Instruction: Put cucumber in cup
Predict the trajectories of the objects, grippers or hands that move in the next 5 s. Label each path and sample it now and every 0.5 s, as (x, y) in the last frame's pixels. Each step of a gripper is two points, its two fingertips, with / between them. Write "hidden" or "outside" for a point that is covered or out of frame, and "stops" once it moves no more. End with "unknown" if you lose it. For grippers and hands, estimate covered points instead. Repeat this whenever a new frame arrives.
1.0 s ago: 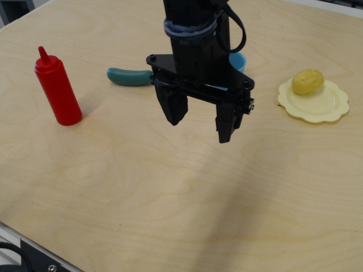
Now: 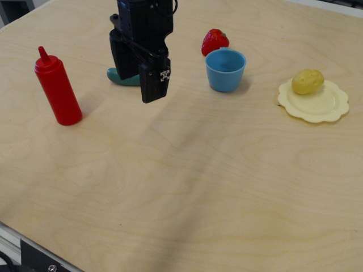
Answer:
green toy cucumber: (130, 77) (130, 77) (130, 77) (130, 77) (130, 75) (138, 73) (180, 40) (212, 38) (240, 40) (249, 49) (233, 60)
black robot gripper: (128, 78)/(153, 101) (112, 55)/(123, 76) (113, 52)/(113, 74) (123, 65)/(124, 84) (128, 73)/(129, 86) (137, 73)/(137, 84) (179, 41)/(180, 52) (210, 40)/(213, 50) (238, 44)/(243, 53) (247, 50)/(255, 61) (235, 51)/(251, 72)

